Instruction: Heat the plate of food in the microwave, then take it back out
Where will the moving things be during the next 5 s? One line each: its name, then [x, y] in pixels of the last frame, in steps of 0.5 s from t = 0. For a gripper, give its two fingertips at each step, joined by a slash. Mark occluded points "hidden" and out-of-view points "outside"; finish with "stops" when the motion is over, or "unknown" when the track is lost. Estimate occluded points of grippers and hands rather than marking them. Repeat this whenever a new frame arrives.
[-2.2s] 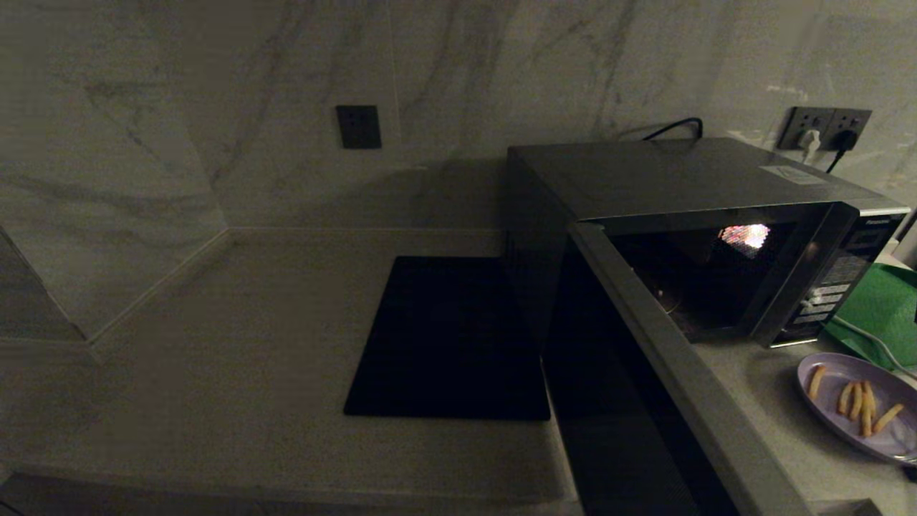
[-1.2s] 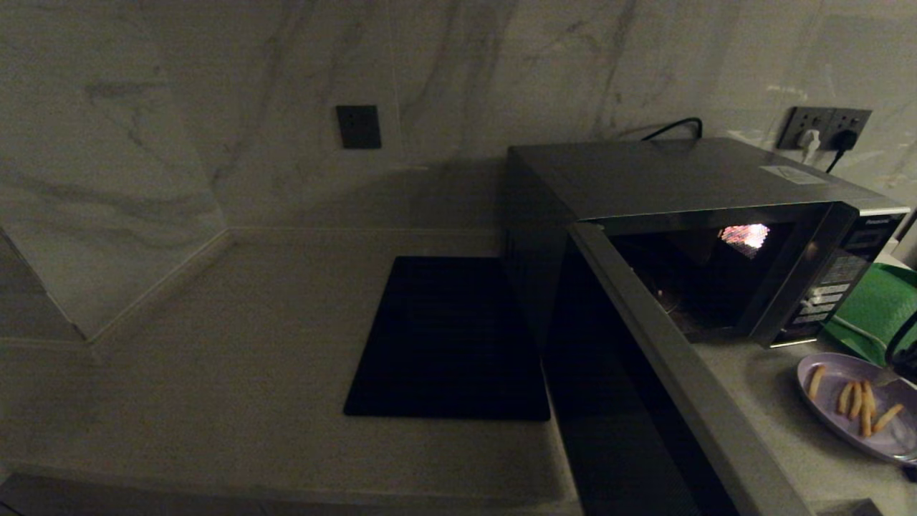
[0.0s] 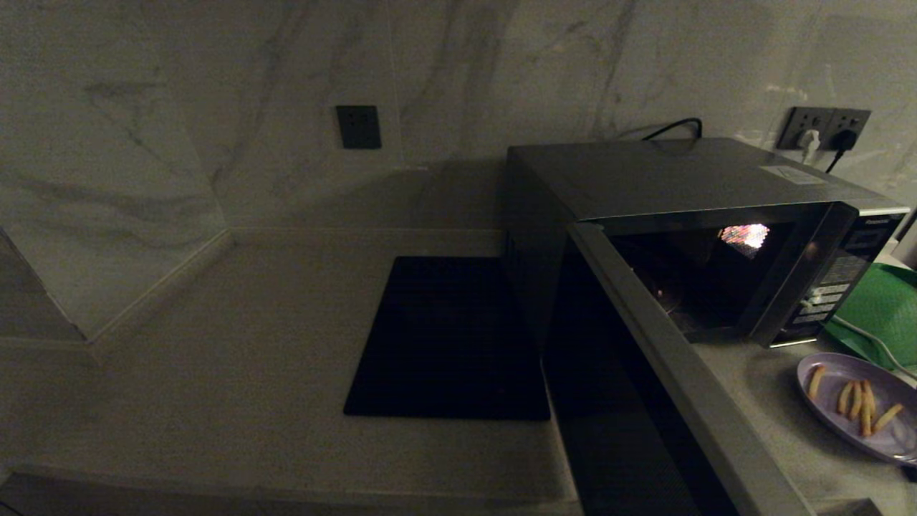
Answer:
robot's right gripper: outside outside outside outside [914, 434]/outside [908, 436]/outside [907, 437]/outside [903, 430]/outside [906, 430]/outside outside outside

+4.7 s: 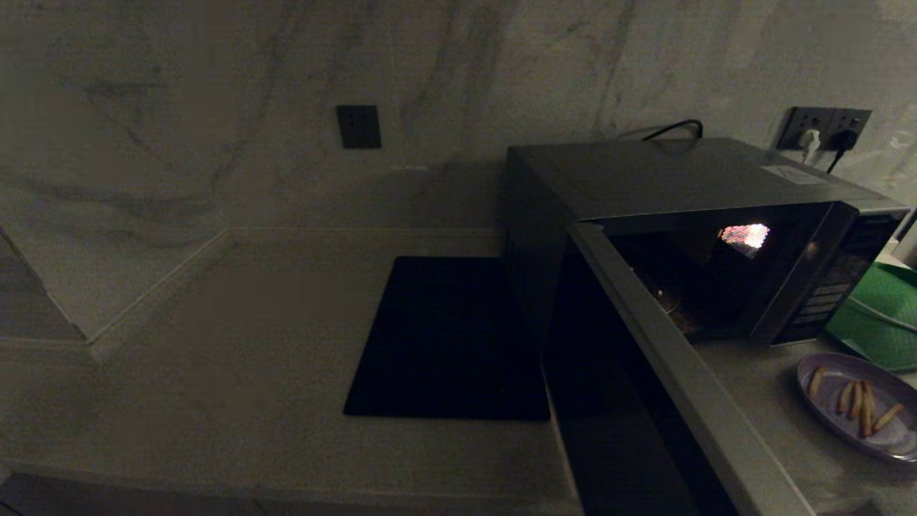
purple plate with fries: [867, 409] [867, 409] [867, 409] [867, 409] [867, 408] [868, 406] [868, 405] [872, 404] [878, 404] [880, 401] [890, 405]
robot's right gripper: outside outside [914, 431]/outside [908, 434]/outside [912, 439]/outside outside outside outside outside outside outside

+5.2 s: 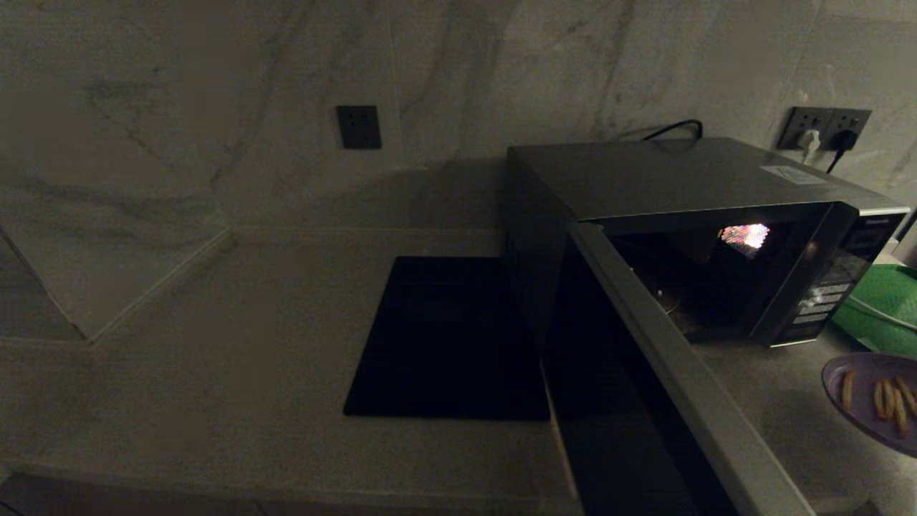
purple plate with fries: [894, 407] [862, 443] [812, 396] [759, 341] [725, 314] [700, 302] [678, 290] [672, 286] [664, 280] [660, 283] [658, 285]
robot's right gripper: outside outside [901, 447]/[903, 450] [831, 392]/[833, 394] [776, 337]/[778, 340] [743, 336]/[745, 338] [730, 330]/[731, 332] [720, 325]/[722, 327] [710, 318]/[711, 320] [704, 319]/[706, 320] [703, 320]/[704, 322]

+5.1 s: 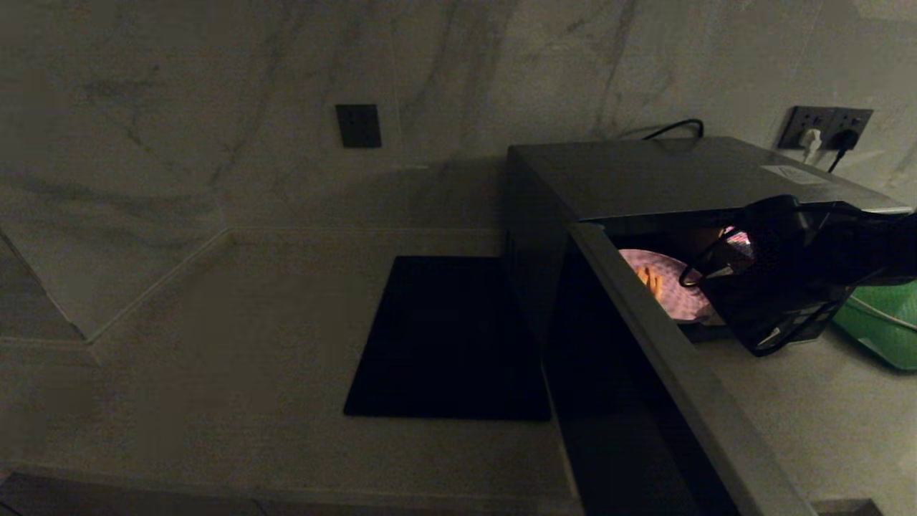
robot's right gripper: [703, 320]/[704, 322] [700, 318]/[701, 320] [698, 321]/[699, 323] [693, 317]/[706, 331] [686, 303]/[716, 339] [697, 292]/[735, 337] [739, 293]/[789, 344] [839, 315]/[912, 377] outside outside outside

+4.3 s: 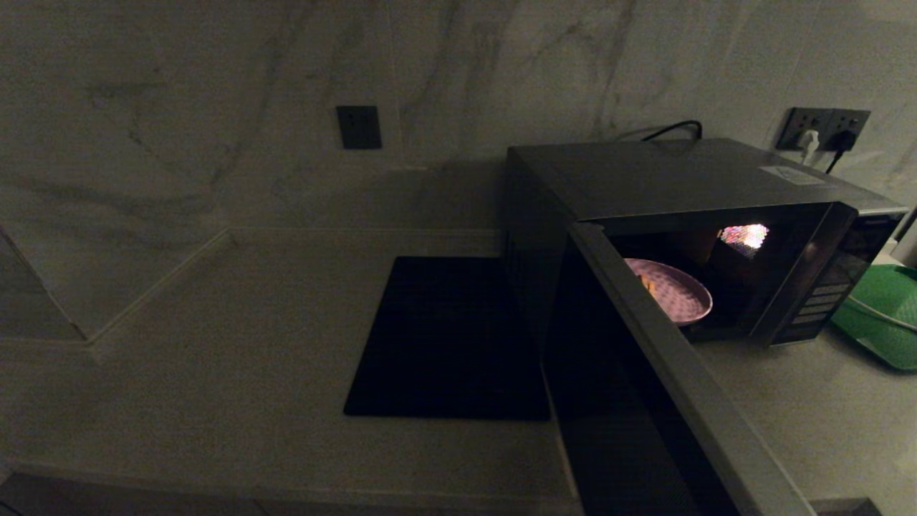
robot's right gripper: outside outside outside outside outside outside [811, 293]/[812, 292] [781, 370]/[782, 369] [685, 399]/[686, 397] [646, 436]/[648, 434] [645, 442]/[647, 440]

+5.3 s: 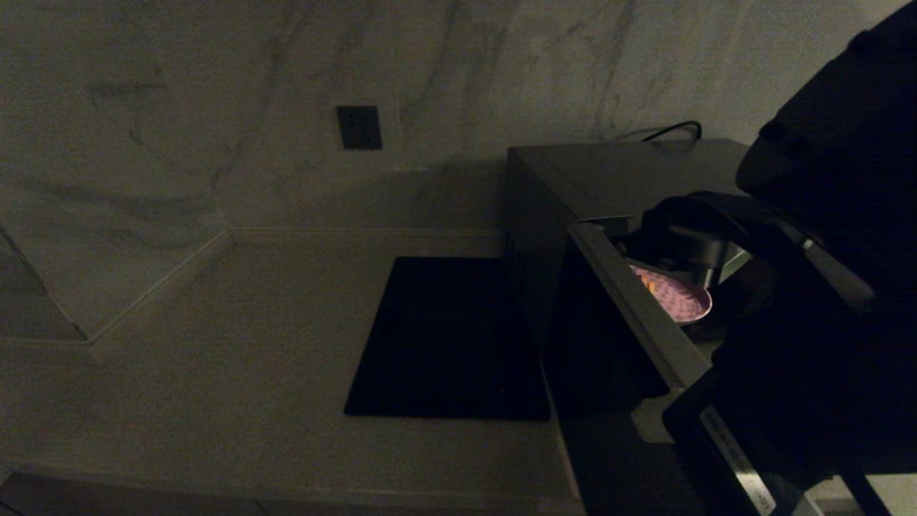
black glass microwave door: [653, 416] [684, 401] [715, 387] [722, 360] [713, 326] [704, 298] [700, 297] [697, 296] [692, 294] [686, 293] [684, 293]
robot's right gripper: [651, 425]/[653, 423] [673, 400]/[675, 398] [714, 354]/[716, 353] [742, 307]/[745, 307] [770, 295]/[772, 295] [796, 280]/[798, 280] [792, 258]/[794, 258] [786, 254]/[788, 255] [780, 251]/[782, 251] [767, 240]/[769, 240] [774, 269]/[776, 269]

